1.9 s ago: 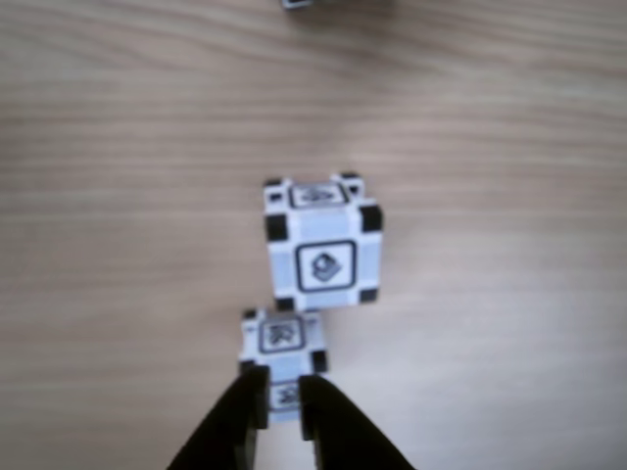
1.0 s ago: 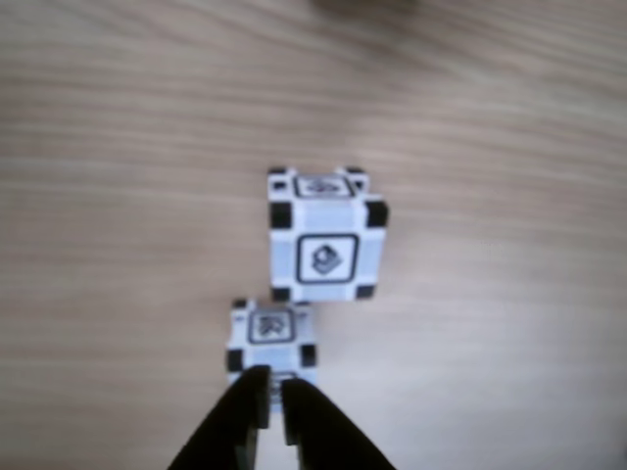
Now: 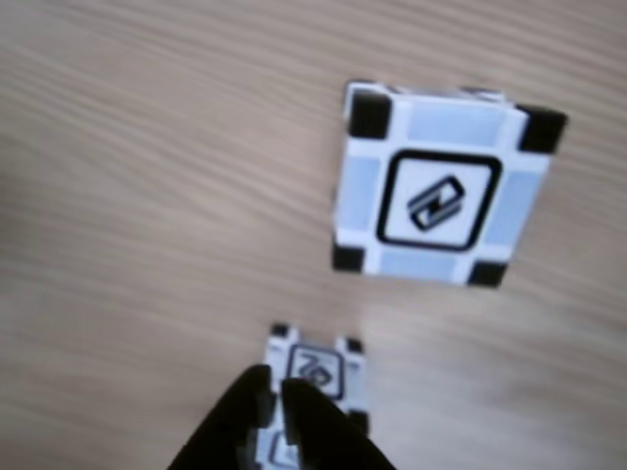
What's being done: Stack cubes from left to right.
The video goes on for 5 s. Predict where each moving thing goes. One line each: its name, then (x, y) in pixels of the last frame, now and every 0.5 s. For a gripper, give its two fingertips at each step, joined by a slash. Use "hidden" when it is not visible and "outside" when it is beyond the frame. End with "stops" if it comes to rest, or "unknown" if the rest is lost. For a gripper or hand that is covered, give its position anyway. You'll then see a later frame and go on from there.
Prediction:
white cube with paperclip symbol: (441, 182) (353, 163) (335, 161) (325, 161) (388, 175) (448, 211) (482, 268) (513, 321) (544, 372) (409, 348) (396, 345)
white cube with layered diamond symbol: (312, 403) (239, 366) (239, 364) (252, 369) (304, 398) (339, 436) (350, 461) (357, 468) (362, 468) (274, 468) (274, 468)
black two-finger gripper: (261, 367)/(292, 381) (260, 368)/(305, 377) (260, 368)/(389, 368) (260, 368)/(559, 420) (260, 368)/(625, 449) (260, 368)/(625, 455) (260, 368)/(625, 455) (260, 368)/(625, 455) (260, 368)/(625, 450) (260, 368)/(625, 431) (260, 368)/(625, 419)

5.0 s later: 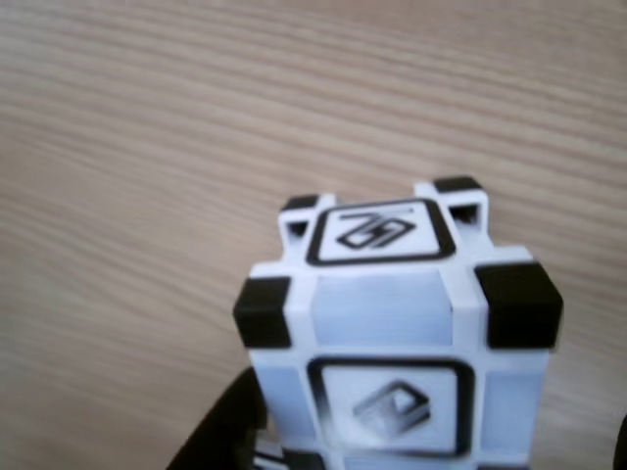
white cube with paperclip symbol: (396, 345) (429, 416) (409, 418) (402, 419) stops
white cube with layered diamond symbol: (274, 468) hidden hidden hidden hidden (416, 312) (411, 135) (446, 23) (389, 0) (299, 0) (221, 0)
black two-finger gripper: (260, 368)/(625, 419) (258, 368)/(566, 397) (255, 369)/(535, 390) (254, 369)/(523, 387) stops

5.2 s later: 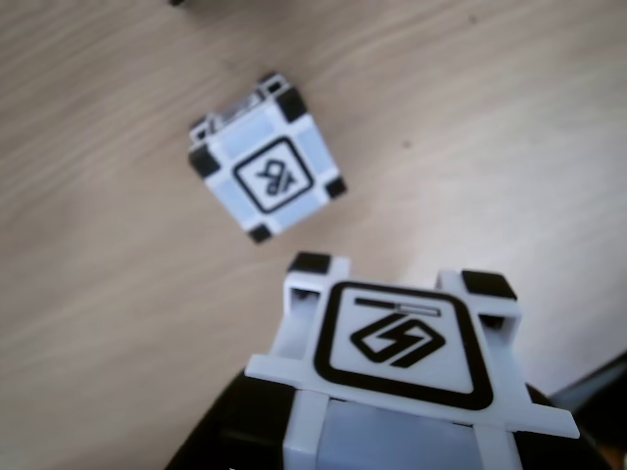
white cube with paperclip symbol: (404, 419) (404, 419) (404, 419) (404, 419) (404, 419) (404, 419) (404, 419) (404, 419) (404, 419) (404, 419) (431, 403)
white cube with layered diamond symbol: (196, 0) (174, 0) (240, 8) (281, 20) (341, 19) (370, 7) (388, 0) (369, 0) (331, 0) (348, 0) (370, 0)
black two-finger gripper: (255, 369)/(525, 387) (255, 369)/(525, 387) (255, 369)/(525, 387) (255, 369)/(525, 387) (255, 369)/(525, 387) (255, 369)/(525, 387) (255, 369)/(525, 387) (255, 369)/(525, 387) (255, 369)/(525, 387) (255, 369)/(525, 387) (260, 368)/(625, 431)

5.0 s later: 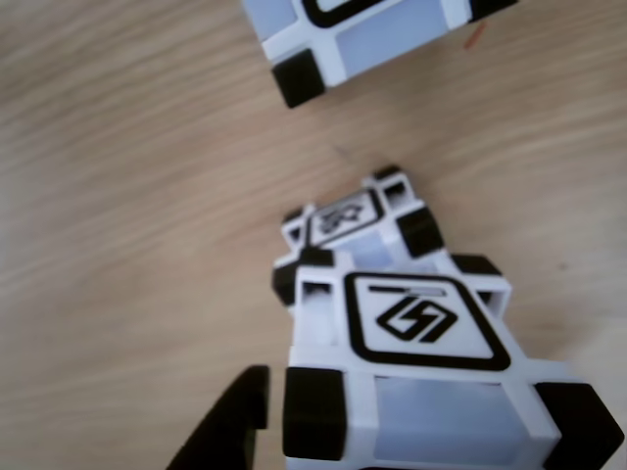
white cube with paperclip symbol: (431, 403) (376, 440) (331, 468) hidden hidden hidden hidden hidden hidden hidden hidden
white cube with layered diamond symbol: (370, 0) (345, 90) (333, 174) (380, 234) (426, 293) (470, 354) (496, 415) (464, 431) (402, 411) stops
black two-finger gripper: (260, 368)/(625, 431) (260, 368)/(625, 441) (260, 368)/(625, 448) (260, 368)/(625, 448) (260, 368)/(625, 448) (260, 368)/(625, 448) (259, 368)/(625, 439) (257, 369)/(600, 408) (253, 369)/(515, 386) stops

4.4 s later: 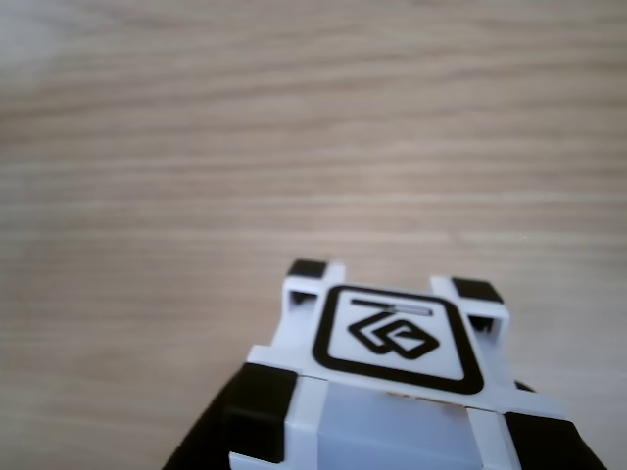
white cube with paperclip symbol: hidden hidden hidden (301, 296) (337, 226) (368, 237) (368, 240) (350, 259) (310, 333) (293, 372) (275, 411)
white cube with layered diamond symbol: (402, 411) (403, 411) (404, 411) (405, 411) (405, 411) (405, 411) (407, 404) (394, 395) (327, 466) (304, 468) (282, 468)
black two-finger gripper: (253, 369)/(515, 386) (253, 369)/(516, 386) (254, 369)/(517, 386) (255, 369)/(518, 386) (255, 369)/(518, 386) (255, 369)/(518, 386) (257, 368)/(542, 396) (260, 368)/(625, 438) (260, 368)/(597, 433) (260, 368)/(444, 407) (260, 368)/(292, 381)

